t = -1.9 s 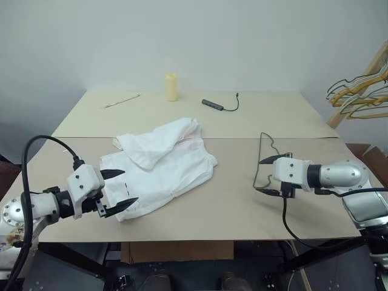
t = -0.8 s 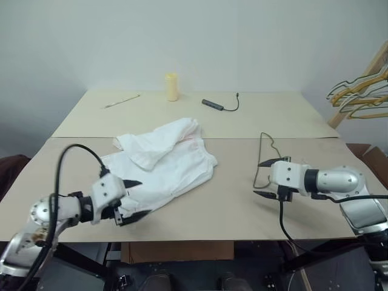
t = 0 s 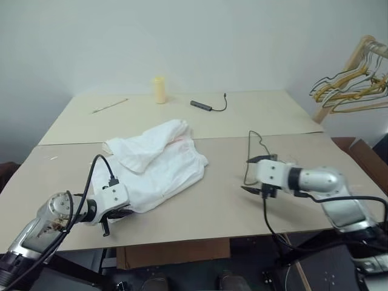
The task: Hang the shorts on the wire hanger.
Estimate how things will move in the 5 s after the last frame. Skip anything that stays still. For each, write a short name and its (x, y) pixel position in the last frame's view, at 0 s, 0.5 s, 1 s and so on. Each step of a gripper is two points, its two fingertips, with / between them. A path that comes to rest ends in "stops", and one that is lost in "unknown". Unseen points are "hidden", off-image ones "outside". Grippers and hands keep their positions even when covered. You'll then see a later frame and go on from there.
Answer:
white shorts: (149, 167) (150, 164) (148, 163) (152, 162) (177, 166) (175, 159) (170, 92) (175, 116) (168, 172) (166, 185) (164, 188)
green wire hanger: (258, 159) (259, 159) (256, 158) (258, 158) (255, 157) (252, 157) (251, 156) (251, 156) (249, 157) (255, 158) (254, 158)
left gripper: (131, 207)/(135, 212) (124, 197)/(127, 200) (119, 196)/(122, 199) (121, 188)/(124, 191) (135, 178)/(136, 180) (126, 169)/(127, 173) (114, 78)/(116, 81) (113, 123)/(115, 126) (109, 223)/(111, 228) (103, 236)/(102, 249) (128, 182)/(129, 213)
right gripper: (246, 161)/(241, 186) (206, 161)/(206, 184) (196, 160)/(198, 176) (203, 165)/(204, 169) (232, 180)/(233, 182) (228, 163)/(228, 166) (229, 108)/(227, 112) (222, 135)/(222, 140) (216, 184)/(218, 189) (225, 202)/(227, 211) (246, 158)/(234, 172)

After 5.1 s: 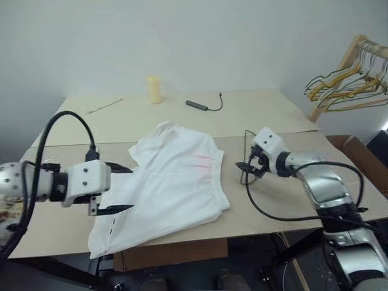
green wire hanger: (254, 158) (252, 157) (258, 159) (258, 159) (258, 159) (251, 148) (211, 108) (192, 105) (193, 103) (184, 104) (145, 92)
left gripper: (133, 172)/(135, 206) (151, 172)/(151, 203) (145, 170)/(146, 201) (155, 167)/(157, 198) (162, 164)/(165, 197) (173, 141)/(187, 158) (180, 115)/(187, 118) (181, 97)/(186, 96) (175, 104)/(178, 104) (167, 96)/(170, 96) (116, 90)/(119, 92)
right gripper: (250, 150)/(235, 164) (253, 167)/(246, 176) (276, 159)/(263, 170) (259, 161)/(248, 166) (250, 169)/(247, 172) (245, 164)/(242, 168) (220, 140)/(218, 143) (207, 141)/(206, 143) (209, 137)/(207, 139) (212, 127)/(194, 151) (222, 156)/(221, 168)

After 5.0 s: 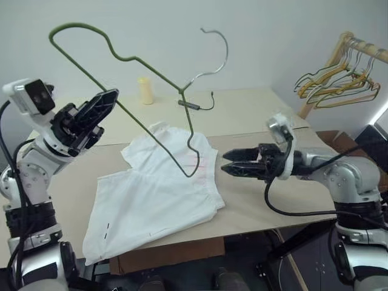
white shorts: (156, 191) (156, 191) (156, 191) (157, 191) (159, 191) (160, 190) (161, 190) (162, 190) (164, 188) (166, 186) (168, 183)
green wire hanger: (145, 92) (161, 101) (161, 102) (187, 119) (234, 149) (261, 172) (254, 178) (247, 177) (240, 170) (231, 156) (222, 143)
left gripper: (116, 90)/(119, 92) (131, 93)/(134, 95) (132, 95)/(135, 97) (136, 112)/(139, 120) (148, 143)/(152, 162) (155, 162)/(160, 188) (155, 164)/(160, 189) (154, 163)/(160, 188) (153, 162)/(160, 187) (152, 152)/(160, 177) (151, 143)/(160, 168)
right gripper: (222, 156)/(221, 168) (194, 170)/(192, 181) (190, 172)/(189, 177) (210, 183)/(209, 186) (247, 199)/(246, 202) (270, 212)/(269, 214) (266, 215)/(264, 218) (261, 214)/(260, 216) (261, 204)/(260, 207) (253, 192)/(252, 194) (245, 180)/(244, 182)

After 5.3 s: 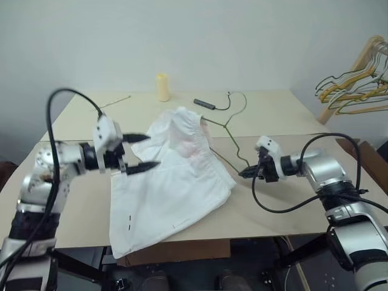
white shorts: (170, 182) (162, 184) (156, 188) (153, 191) (152, 193) (151, 193) (148, 192) (146, 193) (156, 186) (170, 181) (176, 178)
green wire hanger: (216, 135) (199, 131) (186, 137) (181, 141) (178, 140) (174, 136) (171, 130) (171, 128) (169, 127) (168, 131) (169, 132)
left gripper: (151, 137)/(161, 162) (138, 85)/(146, 114) (154, 108)/(153, 134) (156, 126)/(158, 141) (152, 129)/(156, 140) (147, 129)/(151, 137) (143, 126)/(147, 134) (142, 125)/(146, 133) (139, 125)/(144, 133) (139, 128)/(144, 136) (140, 129)/(144, 136)
right gripper: (240, 172)/(239, 175) (235, 162)/(233, 165) (229, 161)/(228, 163) (226, 164)/(225, 166) (223, 157)/(222, 163) (232, 151)/(226, 161) (234, 162)/(222, 172) (208, 182)/(203, 186) (219, 169)/(217, 171) (233, 154)/(231, 156) (227, 144)/(225, 147)

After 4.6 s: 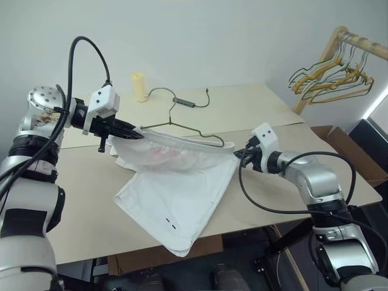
white shorts: (173, 180) (176, 177) (179, 175) (182, 174) (184, 175) (186, 177) (186, 178) (197, 166) (240, 164) (295, 156) (332, 153)
green wire hanger: (168, 132) (169, 132) (171, 132) (172, 132) (174, 133) (176, 134) (174, 134) (210, 118) (277, 129) (343, 128) hidden
left gripper: (139, 129)/(144, 137) (140, 128)/(145, 136) (141, 128)/(146, 135) (143, 127)/(147, 134) (144, 128)/(149, 136) (145, 129)/(151, 137) (145, 124)/(151, 139) (128, 85)/(140, 106) (136, 89)/(148, 111) stops
right gripper: (235, 151)/(233, 153) (225, 143)/(223, 145) (215, 134)/(213, 137) (208, 130)/(205, 135) (212, 132)/(206, 144) (217, 133)/(207, 152) (212, 138)/(206, 146) (237, 135)/(233, 139) (285, 139)/(282, 142) (346, 125)/(344, 128) outside

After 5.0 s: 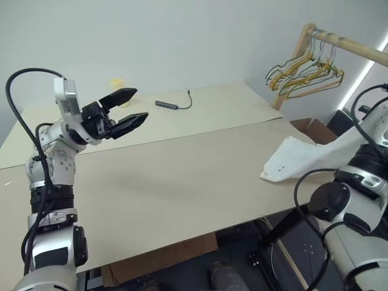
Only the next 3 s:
white shorts: (332, 153) (333, 155) (333, 157) (333, 160) (338, 166) (346, 175) (355, 184)
left gripper: (138, 90)/(149, 113) (145, 105)/(154, 130) (145, 107)/(153, 132) (144, 108)/(152, 134) (131, 124)/(142, 148) (109, 151)/(125, 170) (102, 166)/(121, 182)

